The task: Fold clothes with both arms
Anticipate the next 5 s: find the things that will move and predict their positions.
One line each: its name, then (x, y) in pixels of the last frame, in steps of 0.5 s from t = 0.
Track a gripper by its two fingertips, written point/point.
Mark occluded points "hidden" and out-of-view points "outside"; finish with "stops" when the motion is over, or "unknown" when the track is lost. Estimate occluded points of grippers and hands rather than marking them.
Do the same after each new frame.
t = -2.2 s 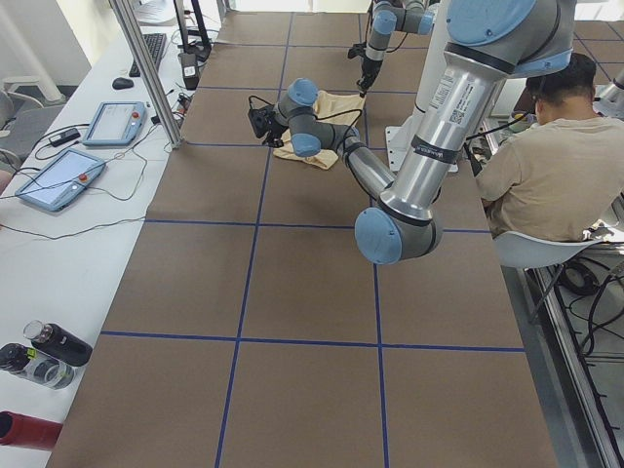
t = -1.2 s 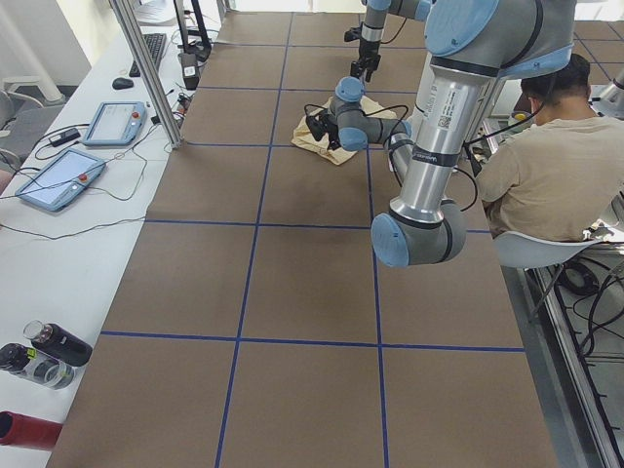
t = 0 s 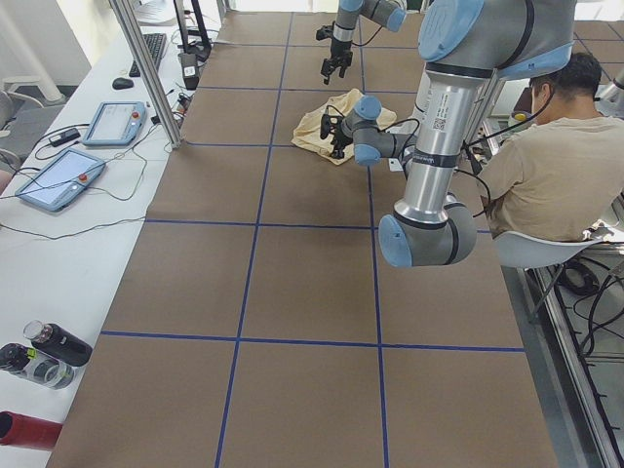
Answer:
pale yellow shirt: (342, 125) (342, 125) (342, 125) (342, 125) (342, 125) (342, 125) (341, 126) (336, 129) (331, 133) (317, 141) (303, 149)
robot's left gripper: (331, 156)/(332, 145) (331, 160)/(333, 148) (332, 163)/(334, 152) (332, 164)/(334, 154) (333, 165)/(335, 155) (336, 165)/(338, 156) (337, 161)/(337, 160) (330, 158)/(330, 158) (290, 160)/(290, 160) (241, 169)/(241, 169) (231, 174)/(235, 162)

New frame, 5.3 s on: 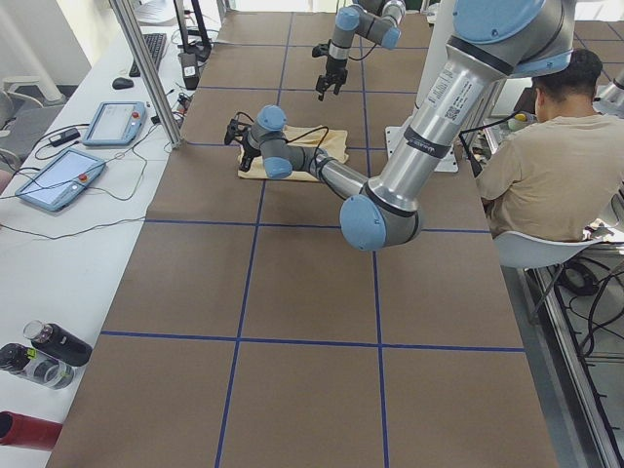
robot's left gripper: (242, 169)/(247, 155) (255, 166)/(259, 151) (256, 166)/(259, 151) (256, 166)/(259, 152) (256, 166)/(259, 152) (256, 167)/(259, 153) (257, 170)/(260, 156) (257, 170)/(260, 155) (260, 168)/(262, 153) (283, 164)/(281, 150) (327, 160)/(320, 145)
robot's right gripper: (322, 101)/(336, 95) (334, 118)/(351, 117) (333, 125)/(349, 127) (333, 130)/(347, 131) (333, 132)/(347, 133) (334, 132)/(345, 133) (334, 133)/(345, 134) (336, 135)/(342, 135) (339, 134)/(340, 134) (340, 130)/(341, 130) (345, 128)/(345, 128)

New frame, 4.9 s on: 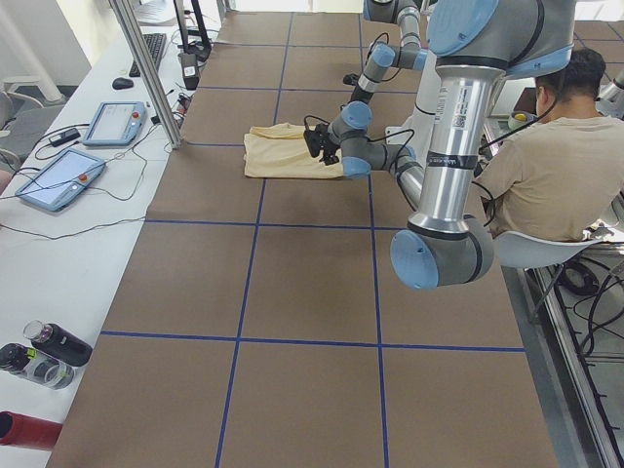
pale yellow shirt: (297, 151) (298, 151) (298, 151) (298, 151) (298, 151) (299, 150) (300, 148) (297, 148) (294, 147) (290, 149) (285, 150)
robot's left gripper: (321, 160)/(316, 145) (347, 169)/(337, 156) (355, 174)/(344, 162) (351, 174)/(341, 163) (349, 176)/(341, 167) (345, 170)/(345, 170) (351, 154)/(351, 153) (347, 141)/(347, 140) (319, 139)/(319, 138) (296, 148)/(296, 148) (280, 154)/(280, 153)
robot's right gripper: (344, 128)/(345, 128) (346, 128)/(346, 128) (346, 128)/(346, 128) (346, 128)/(346, 128) (346, 128)/(347, 128) (346, 128)/(346, 128) (349, 118)/(350, 118) (345, 106)/(345, 106) (315, 104)/(316, 104) (294, 112)/(294, 112) (280, 119)/(281, 119)

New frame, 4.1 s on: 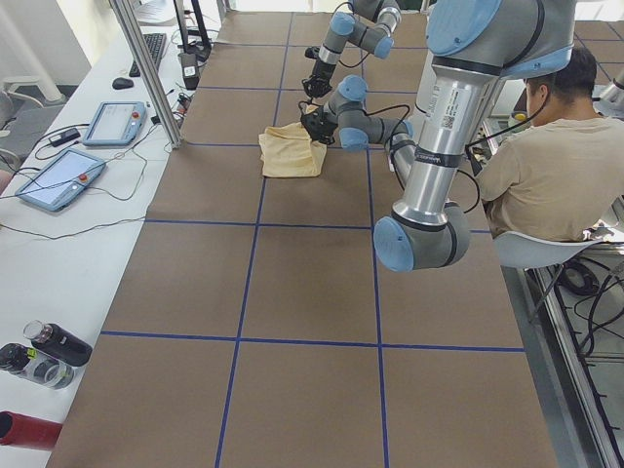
pale yellow shirt: (293, 147) (289, 149) (284, 151) (281, 151) stops
robot's left gripper: (313, 140)/(313, 139) (293, 149)/(293, 149) (276, 155)/(276, 154) (254, 161)/(253, 160) (232, 170)/(227, 163) (233, 165)/(228, 157) (256, 178)/(253, 154) (250, 224)/(259, 199) (233, 288)/(250, 261) (258, 315)/(273, 283) (259, 315)/(273, 282)
robot's right gripper: (310, 105)/(310, 105) (290, 115)/(291, 115) (278, 120)/(279, 120) (260, 124)/(262, 124) (238, 118)/(249, 117) (239, 111)/(255, 107) (252, 86)/(264, 81) (262, 48)/(268, 41) (282, 20)/(283, 12) (302, 10)/(302, 2) (308, 10)/(307, 3)

